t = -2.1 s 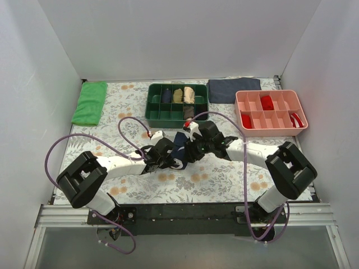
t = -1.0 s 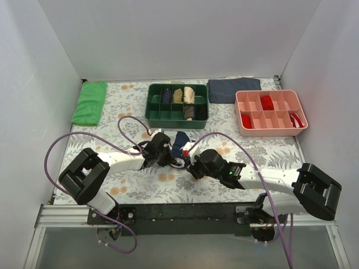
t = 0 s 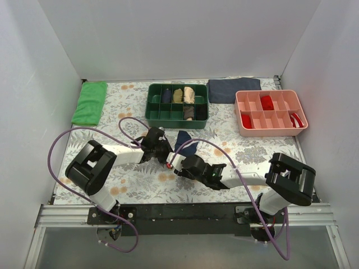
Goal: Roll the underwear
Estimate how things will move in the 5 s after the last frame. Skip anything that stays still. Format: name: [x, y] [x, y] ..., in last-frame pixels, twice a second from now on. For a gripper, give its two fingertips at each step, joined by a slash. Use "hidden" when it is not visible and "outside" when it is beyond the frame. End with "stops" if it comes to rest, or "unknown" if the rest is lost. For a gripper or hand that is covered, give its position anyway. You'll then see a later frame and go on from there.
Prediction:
navy underwear with white trim: [183, 148] [183, 147] [183, 146] [179, 151] [172, 163] [172, 165] [174, 166] [175, 165] stops
robot's left gripper: [178, 160]/[179, 160] [179, 160]/[180, 160] [178, 159]/[179, 159] [173, 158]/[178, 155] [158, 150]/[169, 144] [150, 153]/[160, 148] [152, 159]/[160, 155] [163, 163]/[164, 163] [167, 172]/[168, 172] [169, 166]/[170, 166] [170, 161]/[171, 160]
robot's right gripper: [183, 168]/[186, 162] [183, 166]/[184, 162] [183, 163]/[183, 163] [177, 168]/[177, 168] [171, 175]/[171, 175] [171, 178]/[171, 178] [174, 179]/[174, 179] [172, 175]/[172, 175] stops

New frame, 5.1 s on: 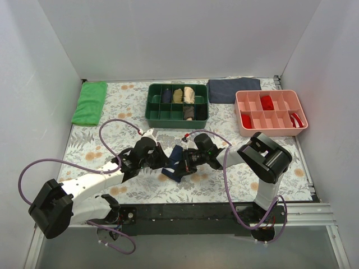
navy underwear with white trim: [176, 164] [176, 164] [176, 164] [178, 163] [181, 161] [182, 160] stops
robot's left gripper: [170, 161]/[171, 161] [166, 170]/[167, 170] [167, 171]/[168, 171] [170, 169]/[171, 169] [172, 167]/[174, 167] stops
robot's right gripper: [173, 175]/[173, 175] [173, 174]/[173, 174] [173, 174]/[173, 174] [173, 174]/[174, 174] [179, 163]/[181, 162] [182, 174]/[185, 171] [180, 175]/[184, 170] [179, 176]/[183, 171] [180, 175]/[185, 170] [182, 171]/[182, 171] [182, 172]/[182, 172]

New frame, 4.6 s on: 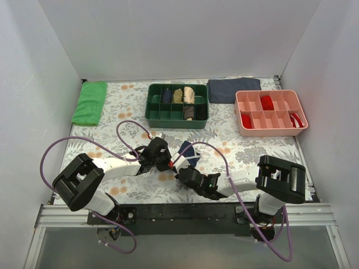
navy underwear with white trim: [186, 157] [184, 159] [185, 163] [187, 167] [190, 170] [192, 172] stops
robot's left gripper: [176, 166]/[177, 166] [175, 166]/[176, 166] [172, 164]/[173, 164] [174, 159]/[175, 159] [175, 157]/[176, 156] [176, 161]/[177, 161] [185, 167]/[186, 167] [189, 173]/[190, 173] [190, 169]/[191, 169] [190, 168]/[191, 169] [188, 172]/[189, 172]
robot's right gripper: [182, 171]/[182, 171] [182, 172]/[182, 172] [181, 176]/[181, 176] [187, 180]/[187, 180] [189, 180]/[189, 180] [191, 181]/[191, 181] stops

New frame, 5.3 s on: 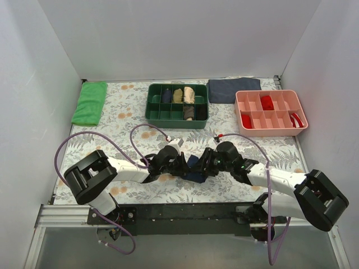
navy underwear with white trim: [195, 170] [194, 171] [195, 171] [195, 173] [195, 174] [195, 174] [193, 176] stops
robot's left gripper: [190, 171]/[191, 171] [192, 171]/[193, 171] [196, 172]/[197, 172] [197, 173]/[198, 173] [197, 173]/[198, 173] [196, 172]/[197, 173] [189, 164]/[192, 164] [180, 150]/[186, 149] [177, 158]/[182, 159] [183, 170]/[185, 170] [187, 177]/[188, 177]
robot's right gripper: [191, 168]/[196, 171] [203, 173]/[210, 173] [195, 175]/[202, 171] [198, 182]/[204, 175] [198, 187]/[203, 180] [200, 183]/[201, 182] [196, 185]/[197, 184] [192, 187]/[193, 187] stops

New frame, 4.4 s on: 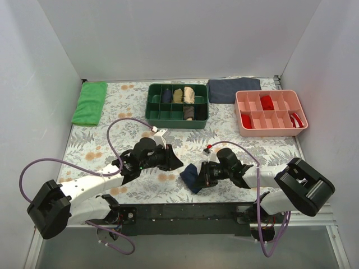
navy underwear with white trim: [191, 178] [192, 178] [192, 178] [193, 177] [194, 176] [194, 177] [194, 177] [193, 178] [193, 179] [196, 180] [199, 181]
robot's left gripper: [182, 164]/[184, 164] [186, 175]/[188, 175] [190, 174]/[190, 175] [191, 173]/[192, 173] [192, 172]/[193, 172] [194, 173]/[194, 173] [194, 173]/[195, 173] [195, 173]/[195, 173] [189, 168]/[193, 168] [187, 159]/[192, 159] [188, 169]/[193, 170]
robot's right gripper: [192, 186]/[192, 186] [191, 185]/[192, 185] [191, 185]/[192, 185] [191, 180]/[195, 181] [195, 175]/[204, 171] [191, 182]/[201, 176] [194, 184]/[202, 177] [196, 183]/[197, 183] [196, 185]/[197, 184] [197, 185]/[198, 185] [200, 186]/[200, 186]

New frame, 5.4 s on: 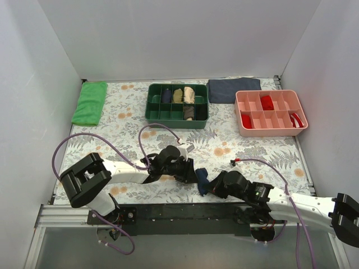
navy underwear with white trim: [203, 182] [200, 181] [190, 181] [192, 181] [195, 180] [195, 180] [197, 179] [199, 177] stops
robot's left gripper: [195, 179]/[199, 180] [201, 171]/[204, 172] [192, 163]/[195, 164] [188, 169]/[190, 169] [189, 173]/[191, 173] [190, 174]/[191, 174] [196, 173]/[196, 174] [198, 172]/[199, 173] stops
robot's right gripper: [205, 187]/[205, 188] [201, 187]/[202, 188] [187, 183]/[187, 183] [196, 185]/[196, 185] [197, 185]/[198, 185] [197, 185]/[198, 185] [197, 184]/[199, 186] [200, 176]/[211, 178] [198, 178]/[211, 172] [198, 181]/[209, 173] [201, 183]/[206, 179]

